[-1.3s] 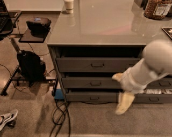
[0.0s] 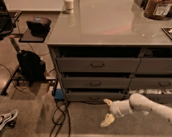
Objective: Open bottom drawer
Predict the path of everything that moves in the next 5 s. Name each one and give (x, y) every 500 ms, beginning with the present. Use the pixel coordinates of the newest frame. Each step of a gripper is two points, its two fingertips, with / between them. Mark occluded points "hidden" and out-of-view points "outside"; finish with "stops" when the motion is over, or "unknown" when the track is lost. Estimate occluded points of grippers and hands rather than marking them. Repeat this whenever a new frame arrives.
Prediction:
white robot gripper with yellow fingers: (104, 100)/(101, 125) (103, 101)/(101, 126) (103, 102)/(100, 127) (107, 95)/(106, 120) (109, 90)/(109, 114) (111, 89)/(112, 111) (112, 89)/(112, 111) (111, 91)/(111, 112) (112, 92)/(113, 112) (114, 92)/(115, 111) (116, 90)/(116, 109)

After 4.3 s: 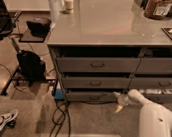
white robot gripper with yellow fingers: (113, 92)/(115, 112) (115, 91)/(116, 109) (114, 90)/(115, 108) (113, 90)/(113, 107) (112, 91)/(112, 105) (110, 92)/(111, 103) (110, 93)/(110, 99) (110, 94)/(110, 101) (111, 95)/(111, 101) (112, 95)/(112, 101) (113, 96)/(113, 102)

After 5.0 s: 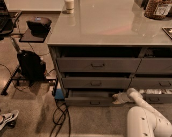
gray drawer with metal handle: (95, 97) (95, 98) (95, 98) (95, 98) (95, 98) (95, 99) (95, 99) (95, 100) stops
white robot gripper with yellow fingers: (113, 96)/(113, 102) (113, 96)/(113, 103) (114, 97)/(114, 104) (114, 98)/(114, 103) (114, 99)/(114, 104) (114, 100)/(115, 104) (114, 100)/(115, 105) (114, 102)/(115, 107) (115, 103)/(115, 108) stops

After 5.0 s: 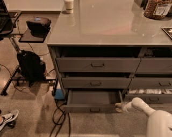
white robot gripper with yellow fingers: (115, 104)/(116, 109) (115, 106)/(116, 111) (115, 106)/(116, 110) (115, 104)/(118, 115) (116, 102)/(120, 119) (116, 100)/(122, 122) (118, 98)/(124, 121) (116, 98)/(119, 113) (114, 98)/(114, 101) (113, 95)/(113, 97) (112, 94)/(112, 96)

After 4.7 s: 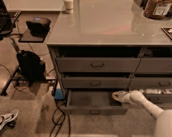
white robot gripper with yellow fingers: (112, 94)/(112, 96) (112, 94)/(112, 96) (113, 96)/(113, 97) (113, 98)/(113, 99) (113, 98)/(113, 99) (114, 98)/(114, 100) (114, 100)/(114, 101) (113, 101)/(114, 103) (113, 102)/(113, 104) (113, 102)/(113, 104) (114, 98)/(114, 108)

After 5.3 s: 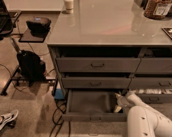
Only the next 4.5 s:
gray drawer with metal handle: (95, 106) (95, 106) (95, 107) (95, 109) stops
white robot gripper with yellow fingers: (115, 93)/(114, 112) (115, 95)/(115, 113) (116, 98)/(117, 116) (116, 100)/(118, 119) (117, 101)/(119, 120) (118, 101)/(119, 120) (118, 101)/(119, 120) (118, 102)/(120, 121) (118, 101)/(120, 121) (124, 97)/(124, 119)

